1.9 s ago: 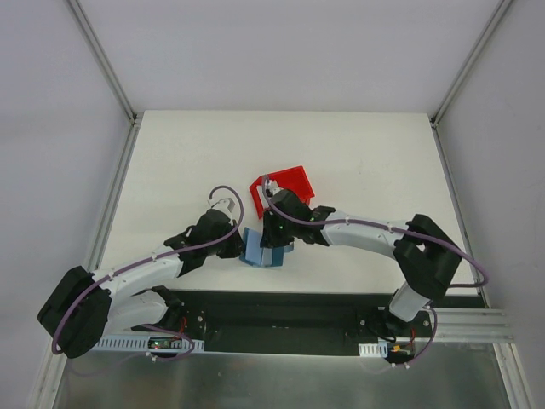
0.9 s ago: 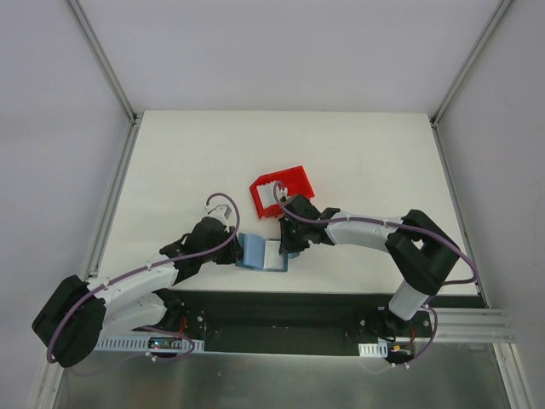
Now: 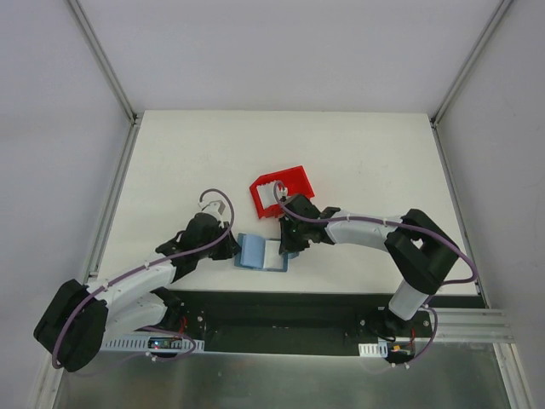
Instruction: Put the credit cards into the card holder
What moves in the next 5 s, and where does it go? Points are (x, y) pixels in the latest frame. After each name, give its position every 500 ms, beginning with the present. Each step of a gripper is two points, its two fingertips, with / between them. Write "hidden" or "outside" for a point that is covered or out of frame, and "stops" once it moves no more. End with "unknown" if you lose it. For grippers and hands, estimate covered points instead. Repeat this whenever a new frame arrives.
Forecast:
robot's right gripper: (281, 252)/(281, 252) (281, 252)/(281, 252) (282, 251)/(282, 251) (284, 249)/(284, 249) (284, 249)/(284, 249) (285, 247)/(285, 247) (277, 237)/(278, 236) (269, 223)/(282, 221) (268, 185)/(289, 183) (267, 192)/(289, 191) (262, 194)/(282, 194)

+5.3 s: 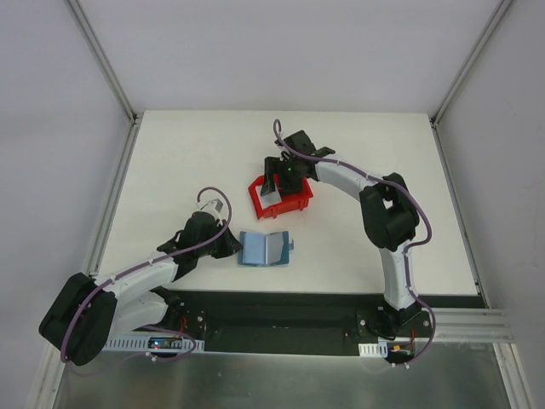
red plastic bin: (280, 193) (278, 193) (273, 195) stops
credit card with black stripe: hidden hidden (273, 191) (281, 182) (283, 196) (275, 234) (273, 248) (275, 251) (272, 252) (268, 252) (264, 253)
robot's right gripper: (263, 194)/(280, 194) (264, 192)/(277, 192) (271, 191)/(273, 191) (282, 187)/(282, 187) (290, 184)/(290, 184) (269, 233)/(269, 233) (272, 245)/(272, 245) (273, 248)/(273, 248) (270, 251)/(270, 251) (268, 251)/(268, 251) (264, 249)/(271, 251)

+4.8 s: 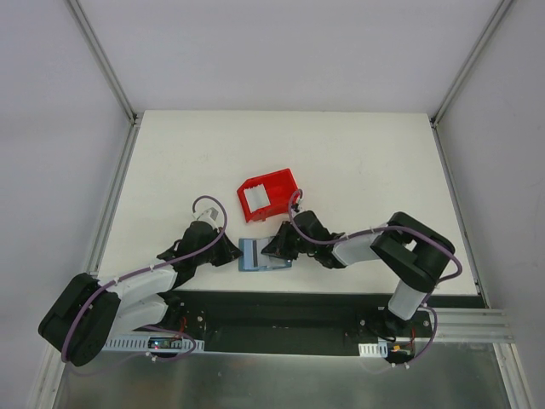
robot's right gripper: (263, 251)/(264, 252) (267, 249)/(275, 250) (258, 251)/(263, 252) (256, 252)/(261, 252) (263, 250)/(273, 249) (255, 248)/(268, 246) (248, 252)/(265, 247) (248, 254)/(265, 248) (247, 255)/(266, 249) (251, 254)/(269, 248) (257, 253)/(275, 247)

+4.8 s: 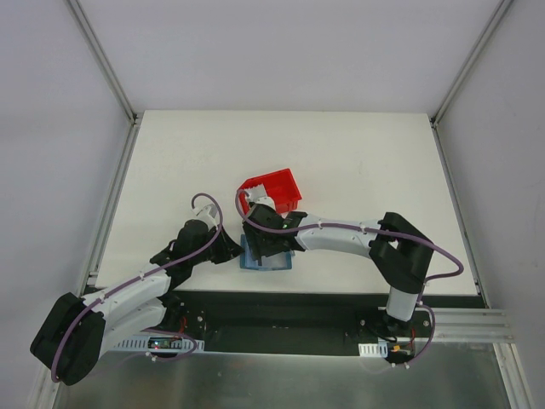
robot's right gripper: (256, 254)/(274, 247) (261, 250)/(279, 244) (268, 248)/(283, 242) (282, 249)/(296, 245) (284, 243)/(298, 239) (263, 188)/(283, 185) (252, 191)/(274, 188) (250, 195)/(271, 194) (249, 197)/(268, 196) (251, 195)/(266, 194) (256, 193)/(263, 193)

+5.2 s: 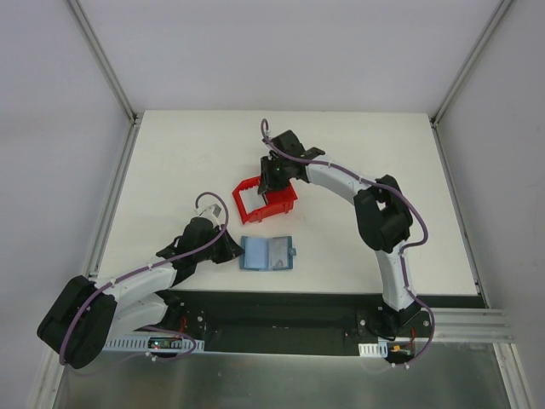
credit card with black stripe: (264, 194) (272, 189) (282, 185) (275, 245) (276, 249) (276, 252) (274, 253) (272, 254) stops
robot's right gripper: (260, 192)/(263, 192) (272, 187)/(272, 187) (282, 182)/(282, 182) (274, 241)/(274, 241) (273, 245)/(273, 245) (272, 248)/(272, 248) (270, 251)/(270, 251) (268, 250)/(268, 250) (264, 251)/(264, 251) (268, 248)/(278, 249) (263, 253)/(271, 253)

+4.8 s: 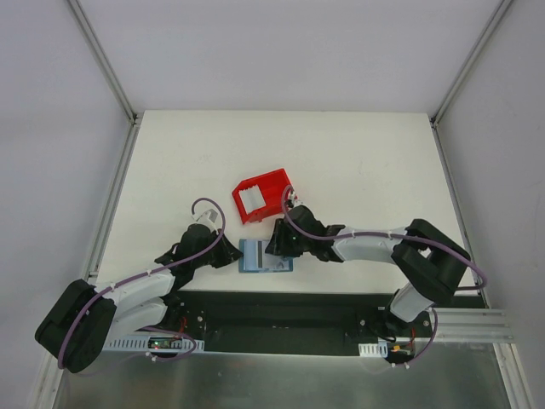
robot's right gripper: (266, 251)/(275, 251) (261, 253)/(269, 253) (257, 253)/(264, 253) (254, 253)/(260, 253) (255, 252)/(265, 251) (249, 252)/(267, 247) (249, 255)/(268, 249) (248, 256)/(267, 250) (250, 256)/(269, 250) (253, 253)/(272, 247) (256, 252)/(275, 245)

